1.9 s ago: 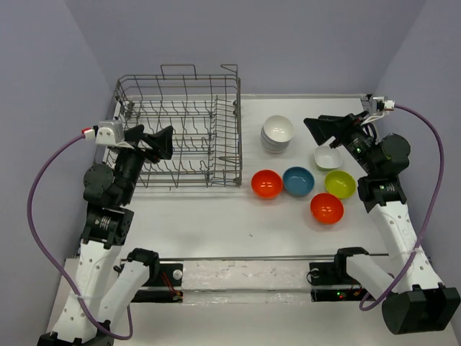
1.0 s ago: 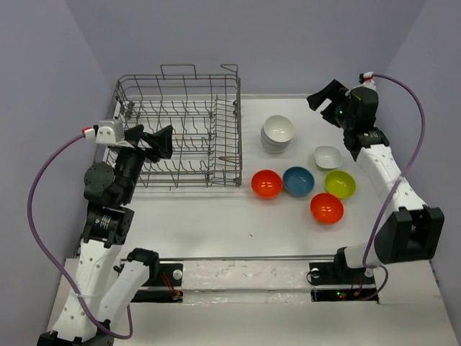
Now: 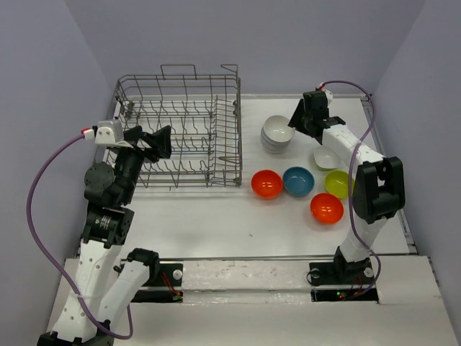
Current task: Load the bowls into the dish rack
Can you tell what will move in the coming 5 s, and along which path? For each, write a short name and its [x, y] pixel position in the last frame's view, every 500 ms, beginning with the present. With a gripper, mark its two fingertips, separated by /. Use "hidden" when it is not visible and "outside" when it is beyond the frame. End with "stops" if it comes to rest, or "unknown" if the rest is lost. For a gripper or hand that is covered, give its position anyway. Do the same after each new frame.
white round bowl: [278, 130] [278, 130] [278, 130] [278, 130] [278, 130] [277, 129] [276, 129] [276, 129] [277, 125] [283, 114] [291, 106]
robot's left gripper: [141, 125]/[168, 125] [139, 126]/[166, 124] [138, 126]/[165, 124] [137, 126]/[164, 124] [137, 126]/[164, 124] [137, 126]/[164, 124] [137, 126]/[164, 124] [138, 126]/[165, 124] [138, 126]/[165, 123] [149, 108]/[174, 104] [195, 96]/[217, 92]
robot's right gripper: [292, 122]/[302, 126] [292, 127]/[299, 130] [290, 129]/[295, 131] [290, 131]/[293, 132] [291, 131]/[292, 132] [291, 133]/[291, 133] [291, 133]/[291, 133] [290, 133]/[290, 133] [291, 128]/[291, 128] [297, 117]/[297, 117] [307, 107]/[307, 107]

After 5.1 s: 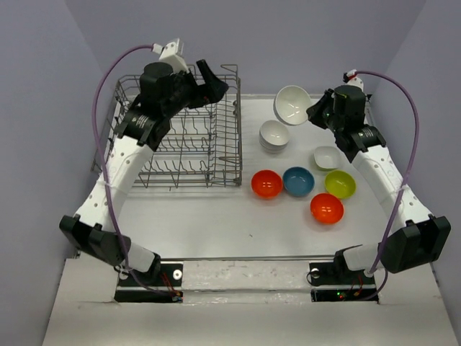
white round bowl: [292, 105] [289, 108] [280, 108] [272, 109] [270, 107] [269, 106] [267, 106] [265, 105] [263, 107] stops
robot's left gripper: [205, 90]/[228, 85] [246, 88]/[270, 87] [251, 99]/[271, 99] [251, 102]/[263, 103] [250, 103]/[256, 104] [248, 105]/[253, 105] [247, 105]/[249, 105] [244, 104]/[246, 104] stops
robot's right gripper: [308, 109]/[308, 109] [303, 111]/[303, 111] [295, 111]/[295, 111] [287, 109]/[287, 109] [286, 107]/[286, 107] [284, 105]/[284, 105] [281, 105]/[281, 105] [278, 104]/[278, 104] [275, 102]/[278, 103] [271, 103]/[275, 103] [269, 100]/[277, 102]

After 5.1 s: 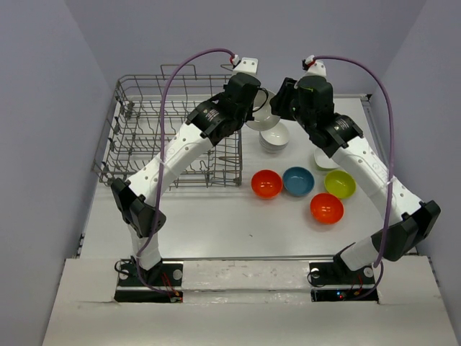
white round bowl: [262, 111] [262, 109] [240, 97] [212, 82] [199, 75] [191, 81] [187, 84] hidden hidden [176, 89] [155, 93]
robot's left gripper: [243, 106]/[244, 106] [243, 105]/[244, 105] [234, 100]/[235, 100] [192, 83]/[192, 83] [181, 79]/[182, 79] [170, 81]/[171, 81] [165, 85]/[166, 85] [166, 87]/[167, 87] [175, 91]/[176, 91] [168, 90]/[168, 90] [145, 94]/[145, 94]
robot's right gripper: [270, 100]/[277, 101] [276, 95]/[284, 97] [292, 88]/[302, 91] [280, 92]/[288, 94] [256, 96]/[264, 97] [234, 105]/[243, 105] [233, 114]/[242, 114] [234, 117]/[242, 117] [235, 127]/[243, 126] [237, 124]/[245, 124] [232, 127]/[240, 126]

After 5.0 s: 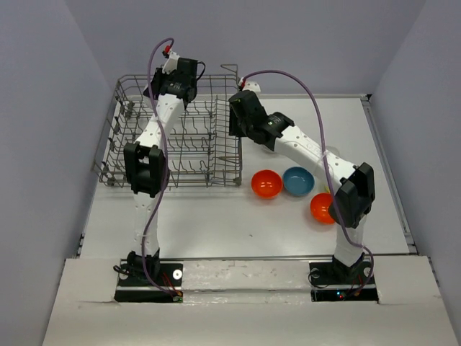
white round bowl: [155, 93] [138, 95] [121, 96] [115, 94] [115, 92] [122, 102] [125, 107] stops
robot's left gripper: [146, 94]/[147, 94] [122, 92]/[123, 92] [110, 99]/[110, 99] [105, 93]/[106, 93] [106, 89]/[106, 89] [115, 97]/[115, 97] [118, 101]/[119, 101] [117, 98]/[117, 98] [121, 97]/[121, 97] stops

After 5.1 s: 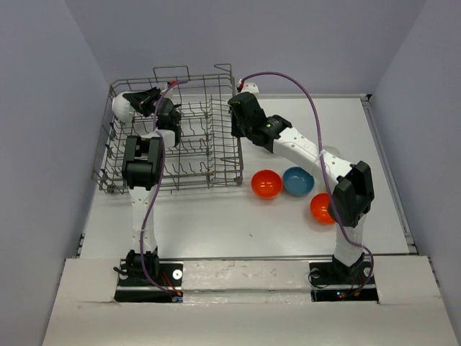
white round bowl: [124, 107] [125, 107] [125, 111] [128, 113] [128, 117] stops
robot's left gripper: [124, 96]/[124, 96] [126, 96]/[126, 97] [128, 100]/[129, 101] [130, 103]/[132, 106] [129, 103]/[132, 110] [125, 100]/[132, 111] [120, 100]/[129, 110] [119, 102]/[129, 112] [121, 102]/[132, 113] [123, 100]/[135, 111] [126, 87]/[141, 96]

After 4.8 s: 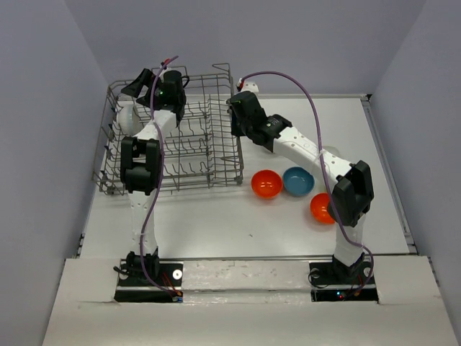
robot's left gripper: [123, 91]/[137, 101] [134, 79]/[152, 87] [144, 73]/[166, 78] [149, 81]/[172, 85] [153, 85]/[176, 89] [143, 82]/[169, 83] [144, 84]/[170, 85] stops
robot's right gripper: [231, 126]/[232, 126] [231, 126]/[233, 125] [225, 126]/[233, 126] [225, 120]/[236, 121] [240, 113]/[257, 114] [279, 116]/[302, 122] [280, 130]/[295, 133] [285, 131]/[297, 134] [286, 132]/[297, 135] [286, 134]/[295, 137] [289, 136]/[290, 136]

